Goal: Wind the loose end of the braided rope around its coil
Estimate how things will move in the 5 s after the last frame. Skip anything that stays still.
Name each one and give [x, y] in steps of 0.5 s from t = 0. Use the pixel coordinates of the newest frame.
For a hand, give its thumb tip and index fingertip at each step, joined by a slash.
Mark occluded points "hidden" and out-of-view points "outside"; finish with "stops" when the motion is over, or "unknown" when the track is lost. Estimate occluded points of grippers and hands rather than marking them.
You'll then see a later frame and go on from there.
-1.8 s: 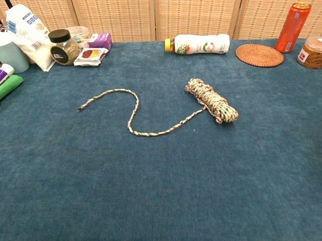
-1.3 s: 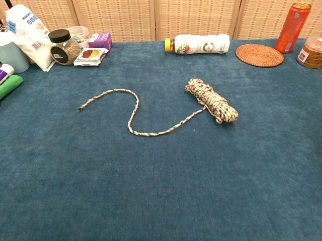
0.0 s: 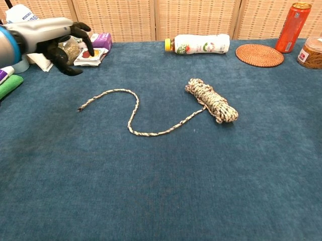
left robot hand: [81, 72]/[93, 55] [100, 81]/[107, 68] [112, 91]/[117, 83] [117, 94]/[121, 86] [121, 95]/[125, 89] [123, 94]/[127, 89] [126, 95]/[130, 90] [128, 96]/[131, 91] [127, 94]/[130, 89] [120, 83]/[123, 79] [98, 71]/[102, 68]

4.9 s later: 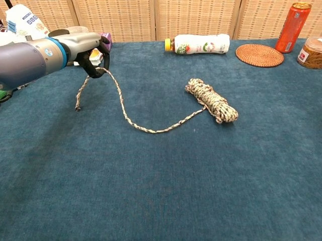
braided rope coil with loose end: [207, 101] [206, 100] [206, 100] [207, 100] [209, 98] [211, 99] [209, 99] [196, 101] [173, 107] [157, 105] [144, 87]
left robot hand: [103, 72]/[106, 69] [80, 64]/[83, 61] [78, 54]/[82, 52] [78, 50]/[82, 48] [77, 50]/[80, 47] [74, 50]/[77, 47] [74, 46]/[77, 44] [77, 44]/[80, 42] outside outside [145, 14]/[147, 9]
right robot hand: outside [301, 119]/[290, 52] [240, 116]/[229, 59] [206, 119]/[200, 68] [218, 115]/[213, 70] [221, 115]/[216, 84] [216, 111]/[213, 91] [204, 111]/[198, 92] [184, 117]/[175, 98] [167, 116]/[157, 94] [153, 100]/[145, 72]

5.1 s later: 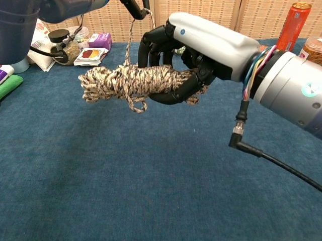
braided rope coil with loose end: [142, 83] [150, 46] [172, 29] [192, 45] [198, 57] [201, 66] [200, 72] [183, 73] [175, 75] [182, 67] [181, 75]
left robot hand: [145, 14]/[147, 9] [128, 29]/[133, 24] [118, 57]/[121, 54] [117, 60]/[121, 57] [127, 38]/[132, 34] outside outside [139, 0]/[146, 0] [143, 2]/[149, 1] [147, 8]/[152, 5] [174, 3]/[179, 0]
right robot hand: [150, 97]/[142, 68] [156, 60]/[152, 32] [175, 37]/[178, 14] [195, 53]/[199, 34] [200, 66]/[202, 48] [204, 77]/[204, 59] [203, 85]/[202, 66] [188, 85]/[185, 66] [179, 88]/[175, 66] [185, 80]/[183, 59] [184, 87]/[181, 67]

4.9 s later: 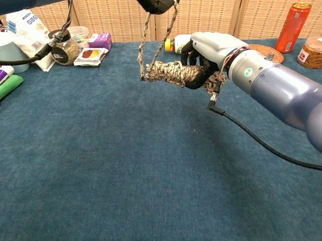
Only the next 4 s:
braided rope coil with loose end: [183, 73] [170, 83] [164, 83] [161, 81] [160, 79] [162, 79] [166, 74] [173, 55] [189, 43]
left robot hand: [171, 4]/[176, 0] [185, 2]/[190, 0] [170, 15]/[175, 12] [156, 37]/[160, 33] [151, 54]/[156, 48] [150, 49]/[156, 15] [141, 35]/[145, 1] [113, 19]/[115, 0] [57, 22]/[56, 0]
right robot hand: [186, 85]/[184, 66] [175, 94]/[171, 74] [169, 96]/[164, 74] [166, 94]/[160, 71] [164, 92]/[159, 68] [166, 91]/[161, 67] [170, 84]/[166, 61] [174, 67]/[174, 43] [189, 55]/[190, 31]

